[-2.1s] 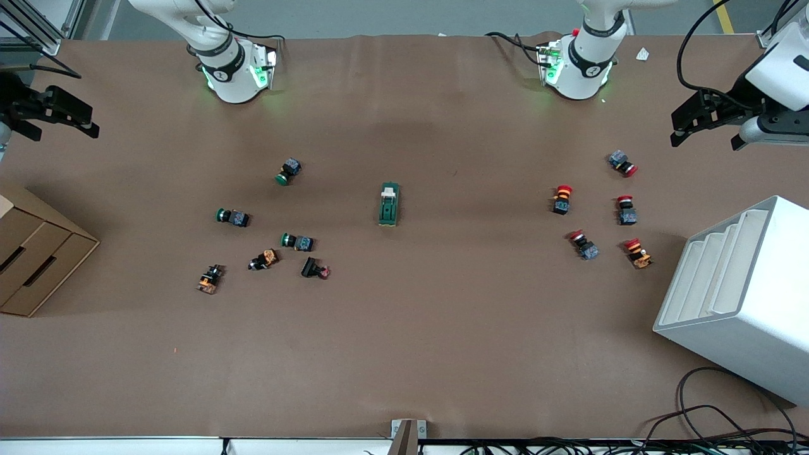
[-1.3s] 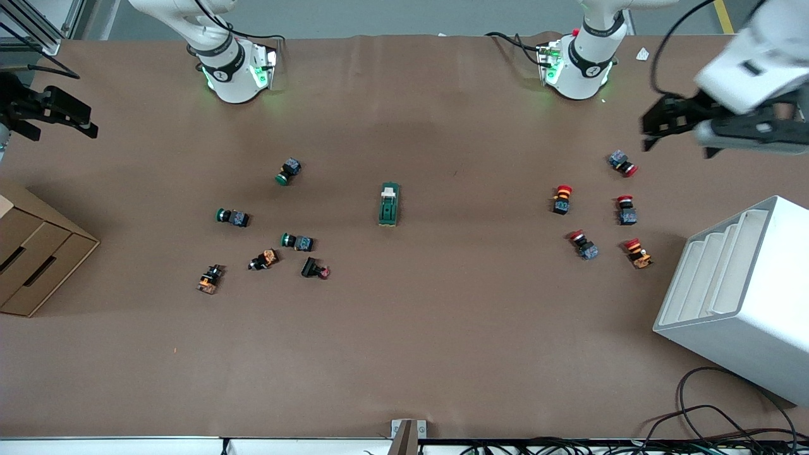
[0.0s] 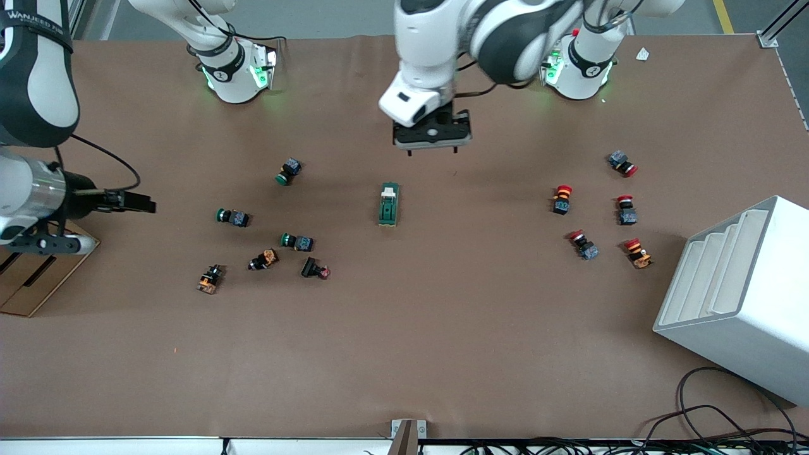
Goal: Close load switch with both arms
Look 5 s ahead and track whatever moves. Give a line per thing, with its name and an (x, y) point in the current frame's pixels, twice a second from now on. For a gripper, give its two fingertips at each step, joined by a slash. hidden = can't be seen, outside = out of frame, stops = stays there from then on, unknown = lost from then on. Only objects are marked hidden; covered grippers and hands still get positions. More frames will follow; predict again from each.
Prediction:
robot's left gripper: (409, 153)/(451, 149) (375, 158)/(411, 150) (368, 170)/(400, 162) (371, 182)/(401, 177) (374, 188)/(403, 186) stops
robot's right gripper: (113, 208)/(154, 208) (194, 208)/(229, 221) (281, 200)/(310, 219) (343, 187)/(369, 206) (365, 195)/(390, 212) (373, 194)/(396, 212) (377, 191)/(400, 209) (382, 190)/(404, 209) (385, 192)/(407, 210) (386, 191)/(407, 211) (390, 207)/(412, 228)

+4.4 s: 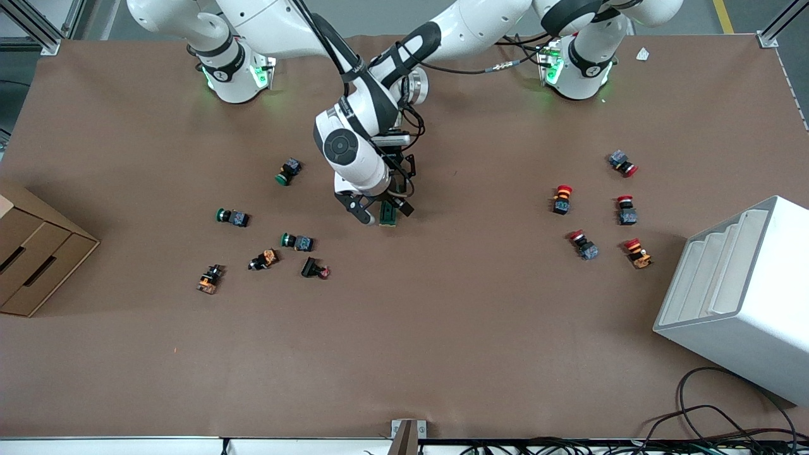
robot's left gripper: (376, 193)/(405, 192) (376, 193)/(404, 192) (376, 193)/(404, 192) (376, 193)/(404, 192) (375, 193)/(404, 192) (375, 194)/(404, 193) (373, 195)/(402, 193) (365, 190)/(396, 184) (378, 190)/(415, 182) (447, 228)/(490, 214) (539, 218)/(589, 208)
robot's right gripper: (385, 192)/(407, 211) (389, 204)/(410, 225) (391, 210)/(413, 231) (390, 215)/(412, 236) (387, 219)/(409, 240) (376, 230)/(398, 250) (303, 229)/(332, 247) (172, 220)/(210, 227) (95, 208)/(142, 215) (59, 204)/(108, 212) (70, 192)/(120, 198)

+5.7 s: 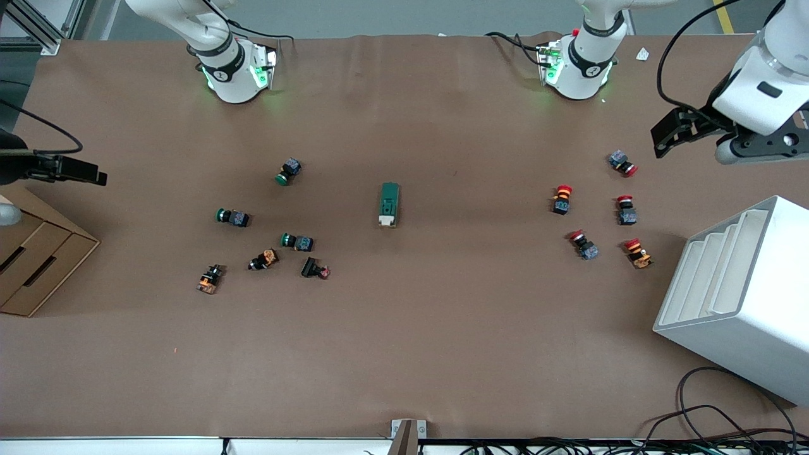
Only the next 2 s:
robot's left gripper: (660, 153)/(718, 148) (667, 149)/(721, 147) (689, 150)/(743, 148) (679, 148)/(733, 147) (665, 140)/(719, 141)
robot's right gripper: (56, 178)/(104, 180) (57, 162)/(108, 162) (57, 154)/(109, 154) (51, 133)/(103, 133) (48, 127)/(101, 127)

